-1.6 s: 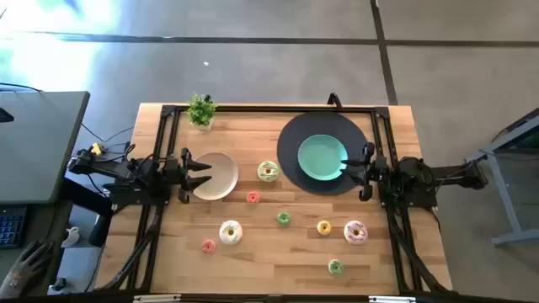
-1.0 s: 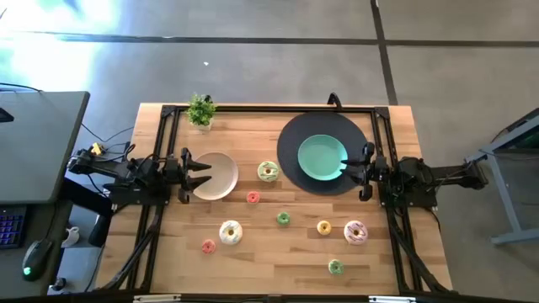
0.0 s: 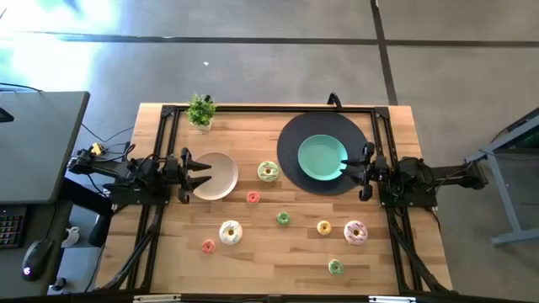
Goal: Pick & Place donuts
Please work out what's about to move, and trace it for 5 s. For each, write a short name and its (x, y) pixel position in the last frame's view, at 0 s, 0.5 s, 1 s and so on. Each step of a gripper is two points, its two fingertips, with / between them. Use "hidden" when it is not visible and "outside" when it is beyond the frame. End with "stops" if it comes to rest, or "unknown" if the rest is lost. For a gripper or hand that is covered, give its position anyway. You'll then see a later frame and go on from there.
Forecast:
robot's left gripper: (212, 169)/(212, 179) (212, 168)/(212, 178) (206, 161)/(205, 170) (234, 161)/(237, 171) (271, 175)/(274, 183) (270, 175)/(274, 182) (269, 172)/(272, 175) (259, 162)/(259, 162) (231, 164)/(231, 164) (230, 169)/(230, 169) (222, 169)/(222, 169)
robot's right gripper: (341, 170)/(341, 162) (341, 170)/(341, 162) (341, 169)/(341, 162) (343, 156)/(345, 150) (343, 157)/(346, 150) (340, 161)/(342, 155) (339, 164)/(341, 158) stops

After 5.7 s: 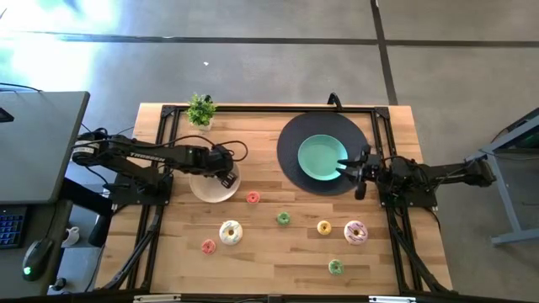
large white donut: (231, 232) (231, 232) (231, 232) (231, 232) (230, 233) (227, 223) (213, 195) (204, 175) hidden hidden (204, 167)
robot's left gripper: (223, 165)/(229, 170) (243, 182)/(246, 190) (234, 209)/(237, 216) (227, 217)/(230, 224) (227, 223)/(228, 227) (225, 215)/(225, 216) (209, 185)/(209, 185) (204, 167)/(204, 167) (203, 164)/(205, 166) (204, 153)/(211, 161) (246, 159)/(250, 168)
robot's right gripper: (336, 169)/(337, 163) (330, 177)/(330, 172) (319, 193)/(318, 186) (308, 208)/(305, 200) (305, 203)/(303, 195) (305, 202)/(303, 194) (305, 202)/(303, 194) (305, 202)/(303, 194) (305, 202)/(303, 194) (304, 202)/(302, 194) (313, 213)/(310, 205)

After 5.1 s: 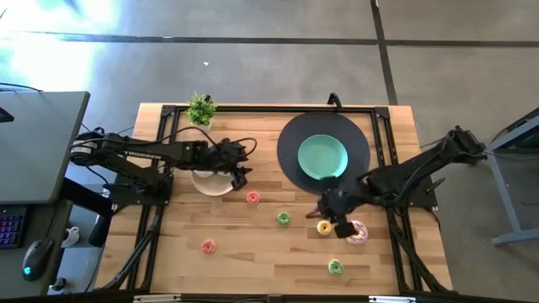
large pink donut: (355, 232) (355, 232) (355, 233) (323, 222) (256, 182) (228, 179) (220, 183) stops
robot's left gripper: (248, 159)/(252, 168) (249, 159)/(253, 168) (249, 159)/(253, 169) (253, 156)/(257, 166) (244, 146)/(249, 157) (218, 137)/(224, 146) (213, 137)/(220, 147) (212, 136)/(219, 146) (212, 137)/(219, 146) (229, 147)/(235, 157) (238, 150)/(245, 160)
robot's right gripper: (321, 219)/(318, 211) (352, 225)/(352, 215) (354, 229)/(353, 219) (325, 224)/(324, 223) (261, 177)/(261, 177) (228, 176)/(229, 175) (222, 180)/(222, 177) (227, 177)/(229, 169) (278, 178)/(278, 168) (322, 210)/(323, 201) (324, 228)/(324, 220)

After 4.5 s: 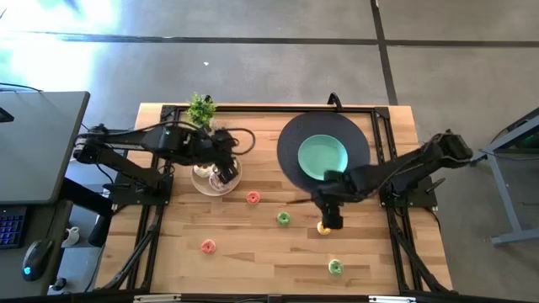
small yellow donut: (324, 227) (324, 227) (321, 226) (319, 226) hidden hidden (318, 143) (320, 143) (321, 143) (322, 143) hidden
robot's left gripper: (229, 147)/(235, 157) (238, 150)/(245, 160) (242, 152)/(248, 163) (257, 148)/(263, 158) (270, 145)/(275, 156) stops
robot's right gripper: (322, 210)/(323, 201) (324, 228)/(324, 220) (322, 224)/(322, 223) (313, 223)/(313, 223) (315, 182)/(315, 182) (322, 153)/(322, 153) (320, 143)/(320, 142) (319, 145)/(323, 140) (315, 146)/(320, 141) stops

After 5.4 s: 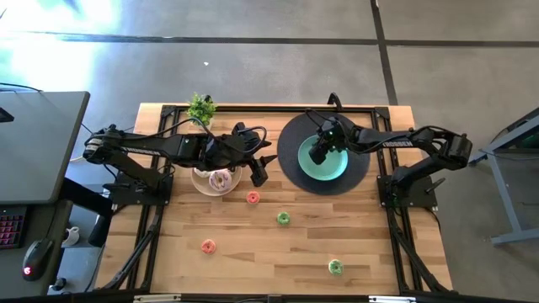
small green donut: (284, 218) (284, 218) (284, 218) hidden hidden hidden (334, 148) hidden hidden hidden hidden
robot's left gripper: (271, 143)/(277, 155) (271, 143)/(277, 155) (271, 143)/(277, 155) (271, 143)/(277, 155) (269, 152)/(274, 163) (248, 165)/(253, 176) (249, 168)/(254, 179) (249, 165)/(254, 176) (252, 179)/(255, 190) (250, 198)/(252, 208) (264, 197)/(264, 198)
robot's right gripper: (312, 146)/(316, 141) (318, 161)/(321, 155) (315, 187)/(316, 179) (295, 207)/(295, 199) (283, 218)/(283, 211) (304, 183)/(304, 182) (332, 155)/(333, 155) (329, 157)/(333, 153) (327, 153)/(334, 145) (322, 157)/(327, 148) (322, 160)/(327, 152)

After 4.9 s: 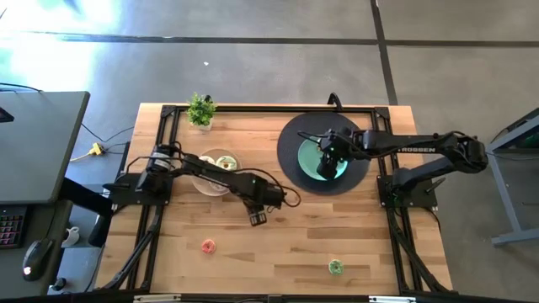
small red donut: hidden (306, 173) (308, 158) (311, 157) stops
robot's left gripper: (255, 199)/(256, 203) (306, 176)/(306, 176) (308, 162)/(309, 164) (308, 159)/(311, 168) (315, 158)/(317, 165) (316, 158)/(318, 166) (310, 166)/(311, 173) (278, 168)/(277, 178) (239, 179)/(241, 189) (237, 193)/(238, 202) (236, 196)/(237, 204)
robot's right gripper: (321, 159)/(326, 151) (341, 162)/(347, 155) (343, 155)/(351, 148) (341, 154)/(348, 147) (318, 156)/(324, 149) (321, 160)/(326, 154) (314, 162)/(318, 154) (327, 189)/(328, 182) (334, 236)/(333, 229) (341, 260)/(337, 252) (338, 267)/(335, 259)

